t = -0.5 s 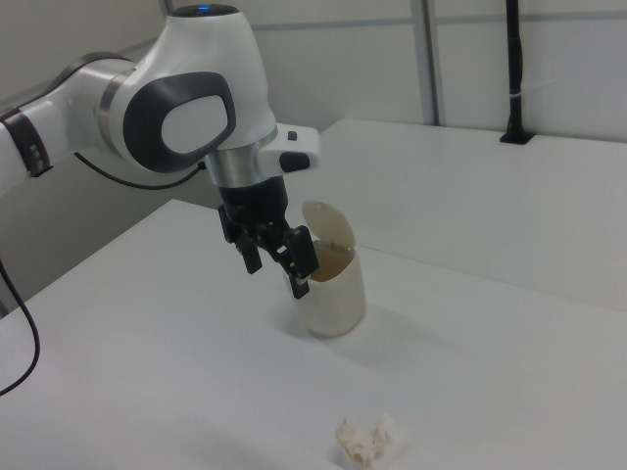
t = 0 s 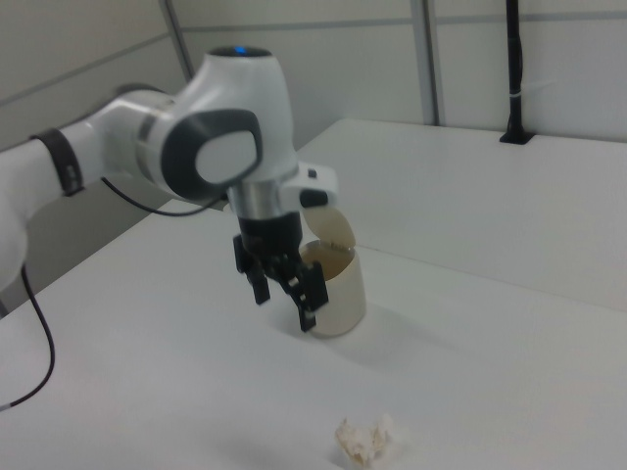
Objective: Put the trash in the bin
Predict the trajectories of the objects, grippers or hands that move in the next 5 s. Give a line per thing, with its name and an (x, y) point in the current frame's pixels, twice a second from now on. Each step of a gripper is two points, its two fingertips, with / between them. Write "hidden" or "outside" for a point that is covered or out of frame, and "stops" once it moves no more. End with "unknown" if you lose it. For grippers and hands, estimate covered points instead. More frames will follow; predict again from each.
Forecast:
crumpled white tissue: (364, 442) (363, 441) (361, 440) (363, 424) (369, 389) (340, 264) hidden hidden hidden hidden hidden
gripper: (309, 328)/(267, 304) (358, 404)/(318, 382) (361, 432)/(341, 421) (352, 429)/(351, 429) (360, 366)/(359, 366) (329, 254)/(328, 254) (309, 236)/(305, 235) (322, 260)/(295, 252) (313, 295)/(269, 283) (316, 282)/(270, 267) (310, 280)/(265, 266)

